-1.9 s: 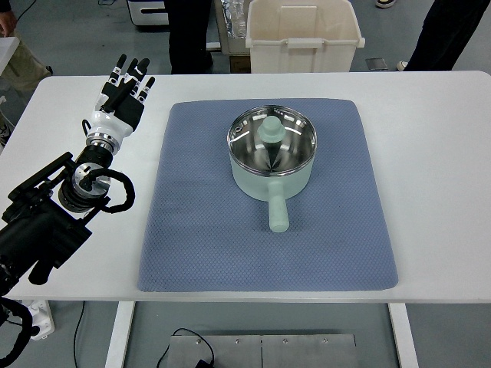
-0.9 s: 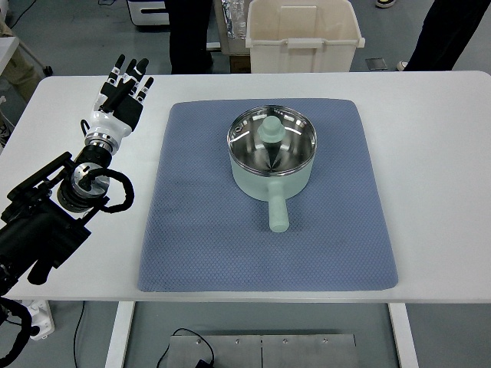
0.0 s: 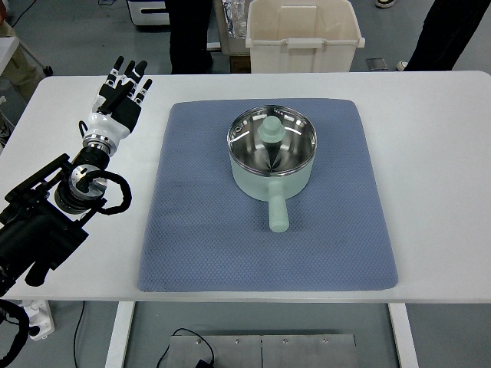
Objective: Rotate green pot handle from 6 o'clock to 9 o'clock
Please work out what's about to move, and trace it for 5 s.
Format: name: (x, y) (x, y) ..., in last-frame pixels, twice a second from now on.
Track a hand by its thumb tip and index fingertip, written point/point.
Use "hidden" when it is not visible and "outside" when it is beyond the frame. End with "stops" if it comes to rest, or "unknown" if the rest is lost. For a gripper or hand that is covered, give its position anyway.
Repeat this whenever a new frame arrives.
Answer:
black and white robot hand: (130, 84)/(121, 57) (98, 30)/(89, 0) (130, 16)/(113, 0) (195, 23)/(171, 0) (251, 72)/(263, 5) (283, 138)/(353, 32) (282, 195)/(369, 127) (265, 227)/(353, 187) (262, 242)/(349, 217) (257, 249)/(344, 235) (249, 249)/(334, 244)

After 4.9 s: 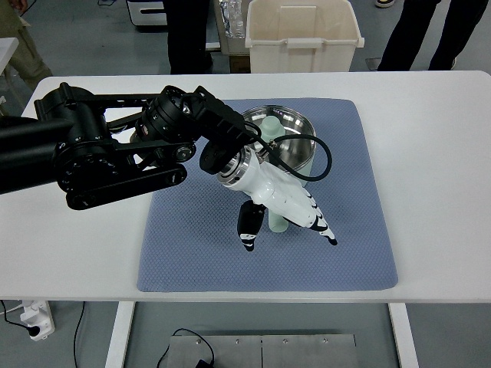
green pot with glass lid: (272, 158) (272, 158) (272, 158) (272, 158) (269, 158) (266, 158) (263, 157) (260, 156) stops
black and white robot hand: (250, 250)/(336, 244) (241, 247)/(325, 245) (233, 252)/(315, 252) (227, 249)/(308, 251) (213, 248)/(294, 250) (189, 242)/(270, 244) (164, 235)/(244, 236) (142, 231)/(222, 230) (121, 227)/(199, 224) (118, 223)/(195, 218) (115, 219)/(190, 213)

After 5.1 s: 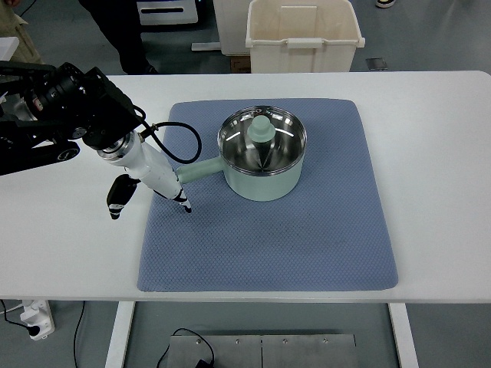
black and white robot hand: (114, 219)/(189, 212) (108, 208)/(181, 200) (109, 211)/(183, 203) (114, 213)/(191, 205) (168, 204)/(255, 185) (213, 176)/(296, 124) (230, 131)/(288, 51) (212, 69)/(223, 1) (195, 49)/(183, 0) (161, 37)/(136, 10) (149, 56)/(130, 32)

